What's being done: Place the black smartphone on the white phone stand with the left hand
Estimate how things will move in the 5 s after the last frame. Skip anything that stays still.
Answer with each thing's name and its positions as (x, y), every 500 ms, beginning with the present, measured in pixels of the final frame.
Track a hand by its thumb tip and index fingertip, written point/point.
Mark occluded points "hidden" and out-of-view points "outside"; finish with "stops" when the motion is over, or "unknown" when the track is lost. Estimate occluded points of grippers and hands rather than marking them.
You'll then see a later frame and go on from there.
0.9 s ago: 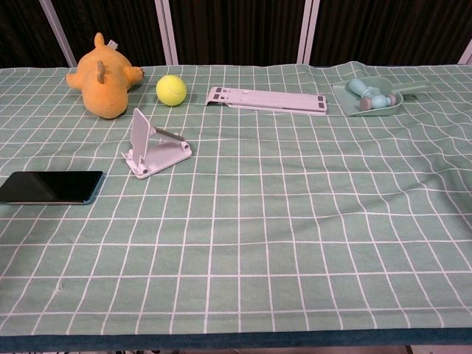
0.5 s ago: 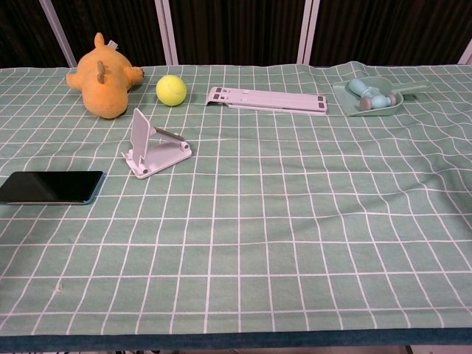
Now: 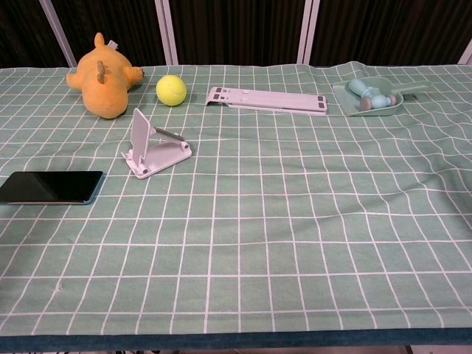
black smartphone: (50, 187) (50, 187) (50, 187) (50, 187) (50, 187) (50, 187) (50, 187) (49, 188) (50, 187) (53, 180) (71, 151)
five-fingered robot hand: outside outside (0, 184)/(36, 135) (8, 193)/(45, 144) (22, 203)/(57, 158) (35, 206)/(68, 168) (40, 206)/(69, 172) (41, 206)/(69, 172) (42, 204)/(69, 171) (45, 198)/(71, 164) (64, 168)/(85, 131)

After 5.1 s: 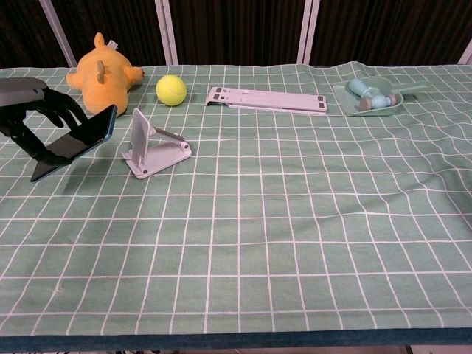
black smartphone: (75, 145) (94, 86) (115, 75) (127, 87) (132, 99) (135, 111) (134, 116) stops
five-fingered robot hand: (69, 161)/(88, 124) (88, 106)/(100, 66) (118, 92)/(114, 56) (132, 100)/(124, 70) (138, 112)/(130, 81) (139, 124)/(132, 93) (139, 130)/(132, 99) (137, 134)/(130, 103) (138, 136)/(129, 102) (134, 133)/(116, 103) (123, 120)/(97, 80)

